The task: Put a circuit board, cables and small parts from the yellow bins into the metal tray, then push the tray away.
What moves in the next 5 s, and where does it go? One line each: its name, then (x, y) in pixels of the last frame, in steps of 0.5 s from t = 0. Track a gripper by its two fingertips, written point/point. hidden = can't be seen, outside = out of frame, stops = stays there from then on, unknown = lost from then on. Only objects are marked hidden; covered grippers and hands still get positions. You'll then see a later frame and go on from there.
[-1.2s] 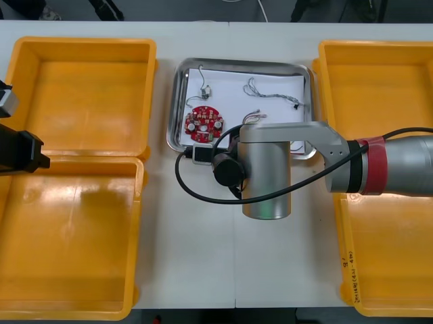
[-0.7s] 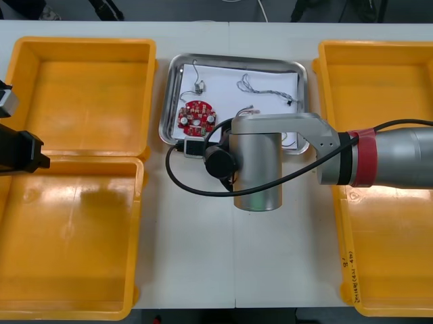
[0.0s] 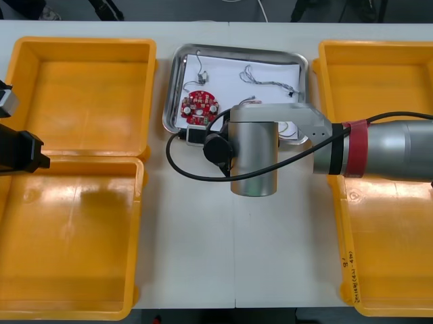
metal tray: (236, 95) (233, 87) (230, 83) (229, 78) (230, 75) (232, 72) (233, 70) stops
red circuit board: (200, 108) (197, 101) (192, 98) (191, 95) (193, 91) (194, 88) (196, 85) stops
grey cable bundle: (267, 81) (263, 75) (259, 71) (257, 67) (258, 63) (260, 61) (262, 58) stops
multicoloured cable: (261, 117) (258, 110) (254, 106) (253, 101) (254, 97) (256, 94) (257, 92) stops
small wired component: (201, 76) (198, 71) (193, 68) (191, 64) (193, 61) (195, 58) (197, 55) stops
right gripper: (237, 142)/(237, 149) (234, 134)/(234, 142) (230, 129)/(230, 136) (229, 123)/(229, 131) (231, 119)/(231, 127) (233, 117)/(233, 124) (235, 114)/(235, 121) (234, 114)/(234, 122) (238, 117)/(237, 124) (269, 121)/(267, 130) (342, 125)/(341, 135)

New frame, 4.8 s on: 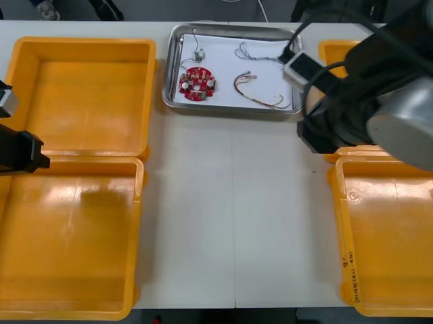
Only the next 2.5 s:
right gripper: (299, 124)/(298, 134) (405, 127)/(407, 137) outside outside outside outside

